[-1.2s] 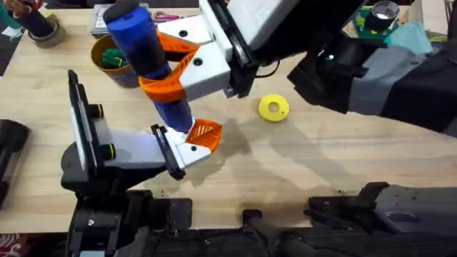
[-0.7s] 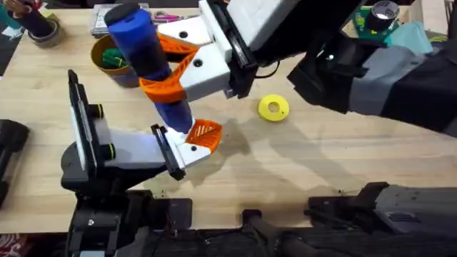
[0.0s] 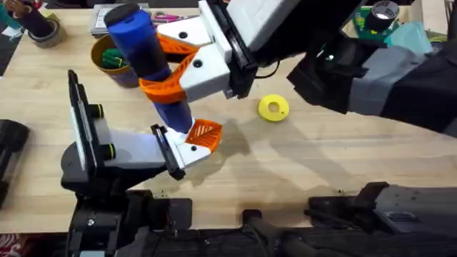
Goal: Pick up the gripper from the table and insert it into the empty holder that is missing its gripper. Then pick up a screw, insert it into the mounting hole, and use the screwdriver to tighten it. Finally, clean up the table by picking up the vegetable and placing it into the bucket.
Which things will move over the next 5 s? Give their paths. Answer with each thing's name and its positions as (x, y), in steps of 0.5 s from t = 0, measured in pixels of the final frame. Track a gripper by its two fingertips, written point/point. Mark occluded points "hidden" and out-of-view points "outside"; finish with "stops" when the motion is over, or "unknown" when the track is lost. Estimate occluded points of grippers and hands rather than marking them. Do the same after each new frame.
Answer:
blue electric screwdriver: (149, 69) (173, 49) (197, 30) (230, 19) (292, 41) (321, 59) (329, 74) (333, 79) stops
robot's left gripper: (222, 128)/(222, 128) (222, 128)/(222, 128) (222, 128)/(222, 128) (222, 128)/(222, 128) (222, 128)/(222, 128) (221, 127)/(221, 127) (221, 127)/(221, 127) (212, 111)/(231, 143) (188, 80)/(221, 113) (145, 41)/(192, 60) (142, 62)/(184, 72)
robot's right gripper: (133, 76)/(133, 76) (129, 68)/(129, 68) outside outside (298, 39)/(298, 39) (310, 67)/(310, 67) (318, 84)/(319, 77) (314, 85)/(321, 58) (318, 24)/(352, 3) outside (353, 80)/(399, 70)

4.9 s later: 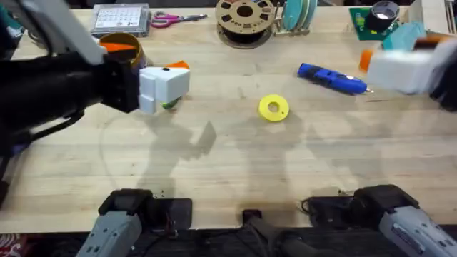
yellow and green toy corn: (172, 96) (172, 96) (172, 96) (172, 96) (172, 96) (171, 96) (163, 86) (127, 40) (119, 41) (121, 47) (132, 55)
robot's left gripper: (139, 54)/(183, 66) (149, 79)/(185, 85) (161, 86)/(193, 93) (164, 91)/(193, 98) (167, 93)/(189, 99) (177, 97)/(177, 97) (175, 89)/(175, 89) (123, 28)/(123, 28) (110, 35)/(110, 35) (94, 41)/(130, 37) (72, 31)/(118, 25)
robot's right gripper: (360, 61)/(409, 52) (344, 94)/(387, 84) stops

